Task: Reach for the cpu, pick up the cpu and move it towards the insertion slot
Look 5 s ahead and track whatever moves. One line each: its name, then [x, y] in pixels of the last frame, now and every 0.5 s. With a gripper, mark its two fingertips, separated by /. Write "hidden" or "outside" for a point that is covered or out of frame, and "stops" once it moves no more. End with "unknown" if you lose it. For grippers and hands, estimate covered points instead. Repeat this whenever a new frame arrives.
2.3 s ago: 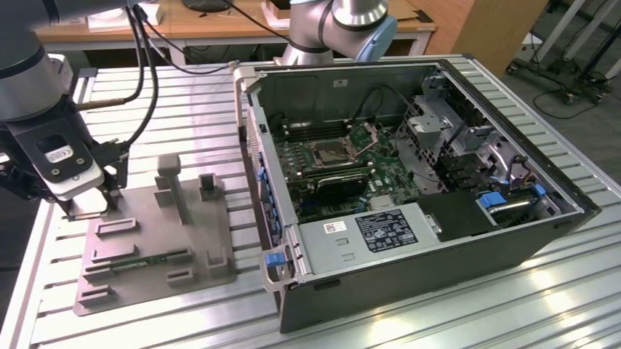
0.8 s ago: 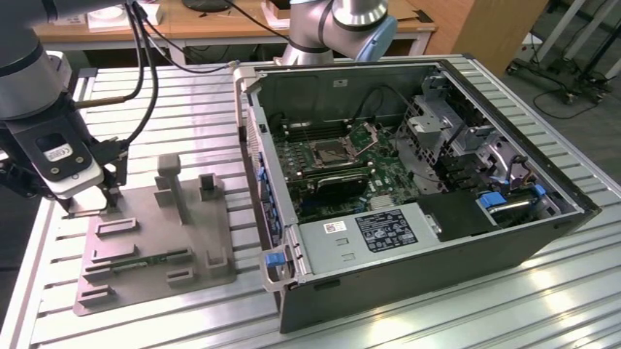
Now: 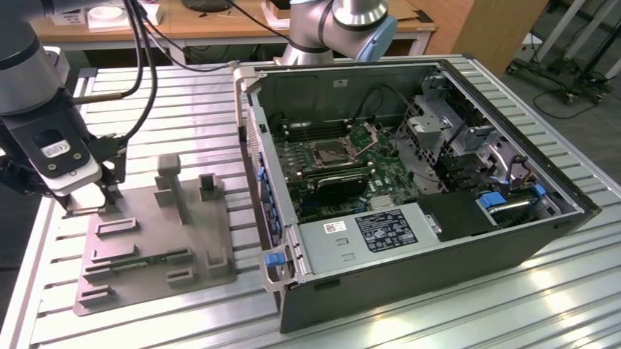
silver square CPU: [86, 199] [85, 195] [83, 192] [80, 188] [77, 183] [73, 178] [69, 172] [65, 166] [61, 160] [57, 154] [52, 147]
black two-finger gripper: [66, 208]/[112, 203] [64, 205]/[110, 200] [62, 202]/[109, 197] [59, 198]/[107, 193] [55, 193]/[104, 188] [51, 188]/[101, 184] [47, 182]/[98, 179] [42, 176]/[95, 173] [37, 171]/[92, 168] [32, 165]/[88, 162] [26, 158]/[85, 156]

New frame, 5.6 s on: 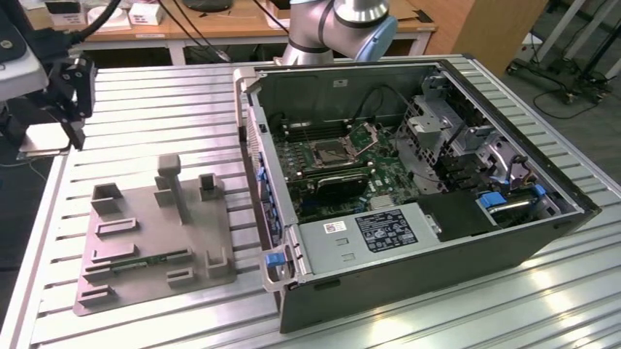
silver square CPU: [46, 139] [40, 131] [37, 127] [35, 125] [36, 124] [38, 124] [40, 124] [42, 124] [44, 124] stops
black two-finger gripper: [18, 149]/[80, 148] [12, 142]/[75, 140] [8, 138]/[72, 136] [7, 135]/[71, 134] [7, 135]/[71, 134] [10, 135]/[74, 134] [12, 135]/[75, 134] [14, 135]/[77, 134] [16, 135]/[79, 134] stops

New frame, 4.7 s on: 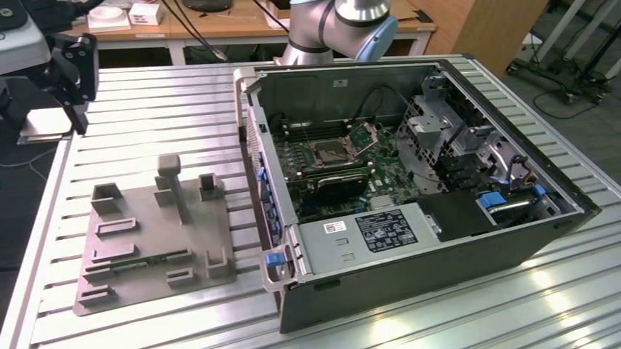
silver square CPU: [47, 124] [49, 123] [51, 123] [53, 123] [55, 123] [57, 123] [59, 123] [61, 123] [63, 123] [65, 123] [68, 123]
black two-finger gripper: [18, 135]/[82, 134] [21, 134]/[84, 133] [23, 134]/[86, 133] [25, 134]/[88, 133] [26, 134]/[89, 133] [28, 134]/[91, 133] [30, 134]/[93, 133] [33, 134]/[95, 133] [35, 134]/[97, 133] [37, 134]/[99, 133] [40, 134]/[102, 133]

